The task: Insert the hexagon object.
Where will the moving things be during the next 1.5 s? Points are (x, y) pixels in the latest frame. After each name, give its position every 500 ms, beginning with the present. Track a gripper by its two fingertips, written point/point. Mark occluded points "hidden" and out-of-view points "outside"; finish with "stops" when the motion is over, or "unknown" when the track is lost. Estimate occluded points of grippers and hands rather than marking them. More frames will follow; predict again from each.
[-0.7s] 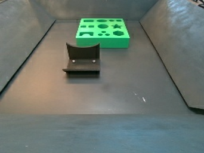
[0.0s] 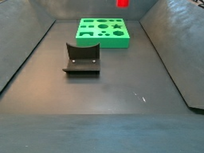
red hexagonal peg: (123, 1) (123, 9) (120, 21) (119, 21)
robot gripper: outside (117, 6)/(130, 6) (113, 21)/(126, 21) (113, 20)/(125, 20)

